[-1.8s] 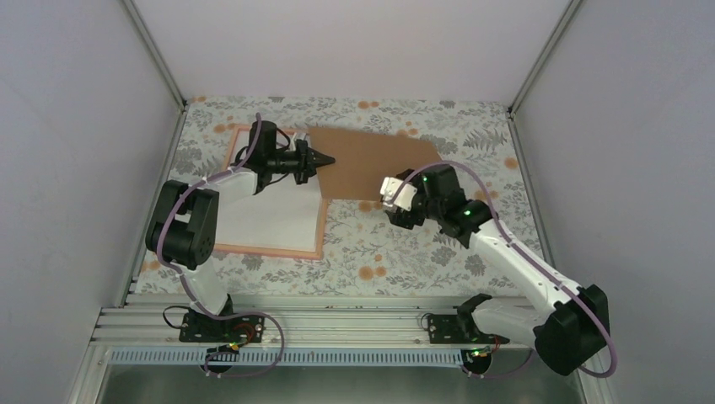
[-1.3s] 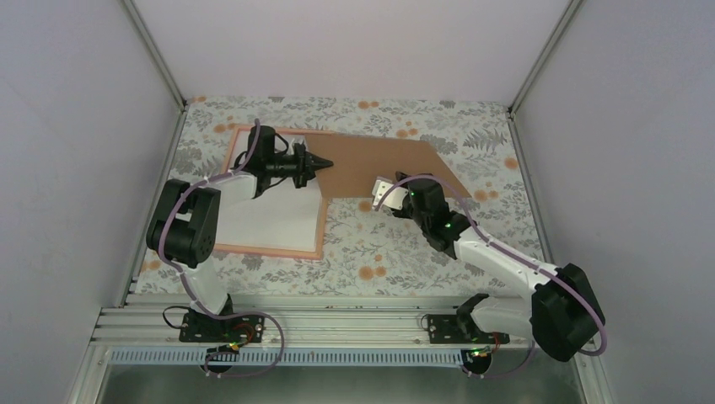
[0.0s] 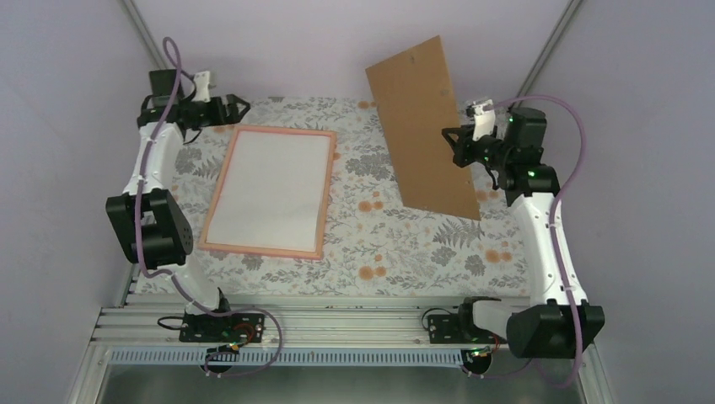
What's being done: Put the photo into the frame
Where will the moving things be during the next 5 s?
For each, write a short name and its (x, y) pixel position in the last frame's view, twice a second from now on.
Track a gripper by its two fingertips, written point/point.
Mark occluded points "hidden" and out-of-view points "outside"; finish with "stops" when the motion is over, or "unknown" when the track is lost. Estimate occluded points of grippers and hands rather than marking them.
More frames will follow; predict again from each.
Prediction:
pink wooden picture frame: (271, 190) (271, 190) (271, 190) (307, 193) (347, 201) (356, 203) stops
brown backing board: (422, 132) (426, 151) (425, 151) (423, 151) (413, 170) (388, 180) (366, 188) (359, 195) stops
robot's left gripper: (223, 109)/(250, 106) (177, 154)/(203, 153) (206, 176)/(223, 174) (252, 181)/(266, 182) (295, 200)/(305, 197) (280, 188)/(292, 183) (272, 184)/(284, 178) stops
robot's right gripper: (444, 131)/(444, 130) (458, 142)/(459, 142) (460, 142)/(460, 142) (460, 142)/(460, 142) (452, 160)/(452, 160) (417, 165)/(417, 166) (398, 171)/(398, 172) (392, 181)/(392, 182) stops

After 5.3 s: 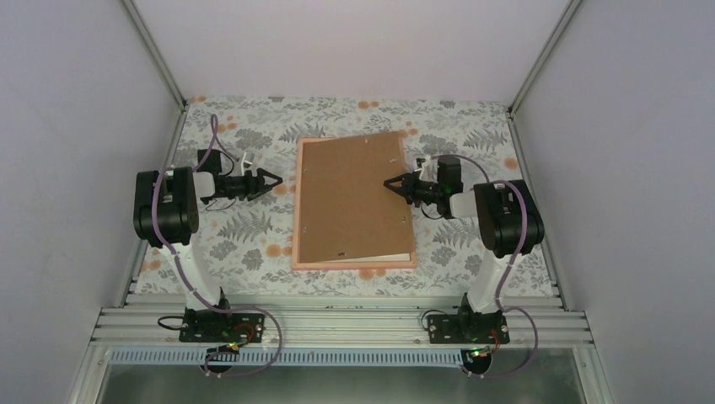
brown backing board: (354, 198) (354, 198) (353, 200) (353, 202) (353, 202) (353, 202) (353, 202) (351, 205) (347, 211) stops
robot's left gripper: (272, 188)/(282, 180) (272, 188)/(282, 180) (267, 187)/(280, 180) (255, 163)/(277, 166) (265, 160)/(289, 173) (260, 148)/(285, 169) (282, 168)/(302, 193) (302, 190)/(317, 217) (290, 198)/(305, 223) (282, 190)/(299, 213) (276, 172)/(298, 197)
robot's right gripper: (384, 183)/(386, 187) (379, 177)/(392, 187) (381, 179)/(401, 187) (385, 185)/(407, 185) (382, 191)/(400, 183) (374, 215)/(388, 198) (377, 231)/(389, 211) (384, 246)/(392, 221) (374, 261)/(378, 234) (368, 263)/(373, 236) (363, 241)/(372, 210)

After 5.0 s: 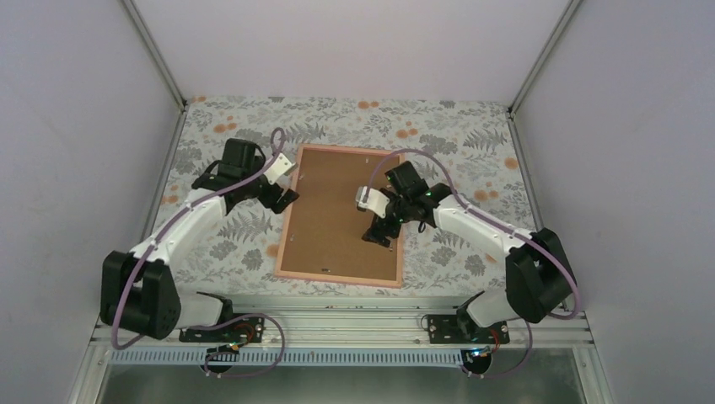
robot's left gripper: (275, 171)/(297, 196) (266, 144)/(293, 167) (255, 154)/(283, 175) (266, 170)/(290, 192) (267, 175)/(291, 197) (268, 202)/(289, 226) (278, 211)/(296, 236) (276, 215)/(288, 237) (280, 210)/(293, 232) (280, 217)/(291, 238) (281, 219)/(288, 233)
robot's right gripper: (363, 238)/(372, 207) (369, 197)/(386, 168) (363, 176)/(382, 146) (361, 210)/(373, 180) (357, 221)/(367, 190) (346, 254)/(351, 222) stops

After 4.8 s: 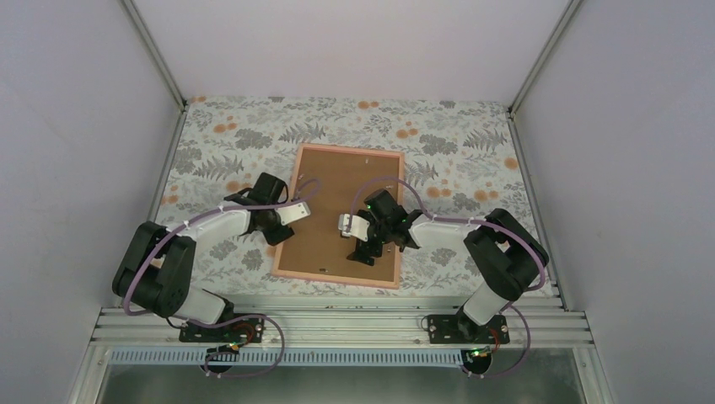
pink wooden picture frame: (344, 213) (344, 213) (344, 213) (344, 213) (344, 213) (343, 214) (340, 215) (339, 217) (344, 226) stops
brown backing board: (344, 213) (344, 213) (344, 213) (344, 213) (344, 213) (343, 214) (340, 215) (339, 217) (344, 226) stops
robot's left gripper: (280, 219)/(288, 235) (283, 220)/(288, 230) (288, 199)/(298, 214) (293, 159)/(307, 171) (296, 167)/(309, 178) (294, 166)/(304, 176) (292, 167)/(298, 173) (292, 171)/(297, 175) (290, 187)/(298, 194) (288, 188)/(301, 196) (286, 183)/(300, 190)
robot's right gripper: (349, 259)/(353, 227) (348, 258)/(352, 226) (350, 258)/(355, 226) (332, 221)/(341, 191) (331, 225)/(339, 198) (331, 225)/(339, 198) (331, 225)/(338, 198) (332, 228)/(339, 200) (344, 240)/(351, 212) (327, 232)/(335, 204) (330, 252)/(337, 223)

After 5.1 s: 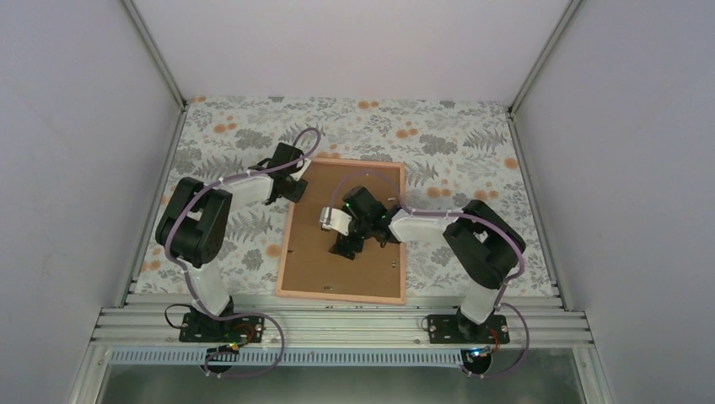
robot's left gripper: (286, 181)/(300, 189) (287, 177)/(301, 186) (312, 185)/(321, 201) (325, 211)/(331, 226) (327, 216)/(332, 231) stops
robot's right gripper: (330, 252)/(336, 223) (330, 246)/(337, 217) (368, 193)/(387, 171) (388, 203)/(410, 183) (387, 200)/(409, 180) (392, 193)/(414, 174) (393, 196)/(414, 176) (391, 195)/(412, 176) (391, 197)/(411, 177) (388, 198)/(408, 179) (394, 200)/(413, 180)

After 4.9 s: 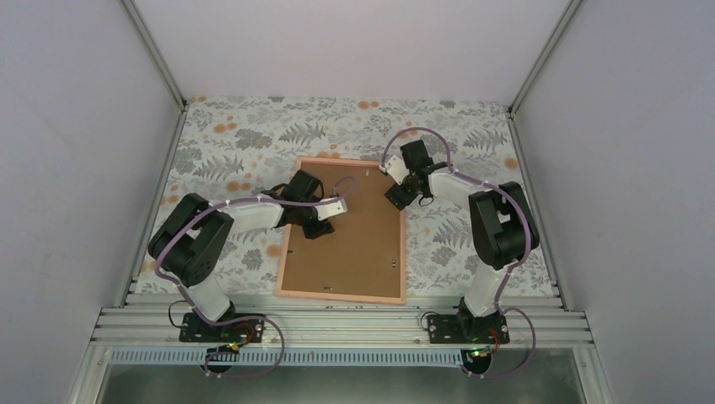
robot's left gripper: (328, 216)/(333, 231) (329, 215)/(334, 230) (330, 215)/(335, 230) (355, 231)/(357, 246) (391, 257)/(390, 267) (399, 256)/(398, 263) (401, 253)/(401, 254) (393, 235)/(394, 248) (350, 232)/(350, 251) (323, 273)/(318, 293) (326, 273)/(322, 293)
robot's right gripper: (393, 200)/(412, 180) (400, 199)/(418, 177) (397, 205)/(414, 183) (400, 212)/(417, 195) (405, 232)/(420, 220) (404, 233)/(412, 228) (404, 228)/(409, 225) (403, 221)/(413, 215) (391, 195)/(405, 184) (359, 221)/(365, 211) (347, 262)/(348, 257)

